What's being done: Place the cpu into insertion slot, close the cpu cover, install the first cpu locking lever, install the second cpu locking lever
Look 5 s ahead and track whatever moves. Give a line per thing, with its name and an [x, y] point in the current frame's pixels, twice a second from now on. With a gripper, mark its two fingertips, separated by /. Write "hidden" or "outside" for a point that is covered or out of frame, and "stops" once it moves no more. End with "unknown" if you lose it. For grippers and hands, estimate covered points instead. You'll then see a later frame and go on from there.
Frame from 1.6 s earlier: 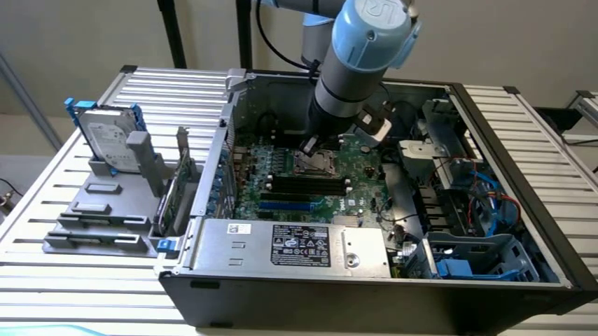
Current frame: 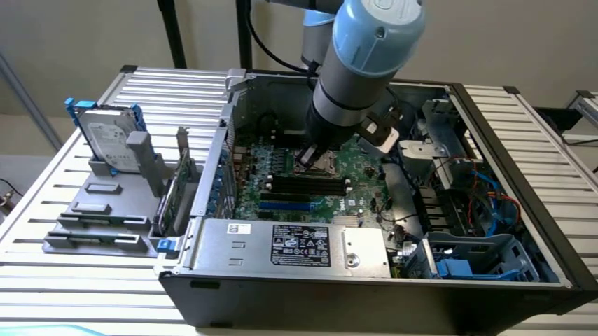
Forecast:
gripper: [314, 160]/[314, 160] [307, 162]/[307, 162] [299, 162]/[300, 162] [298, 163]/[299, 162] [297, 165]/[297, 165] [293, 167]/[293, 167] [292, 169]/[292, 169] [291, 172]/[291, 172] stops

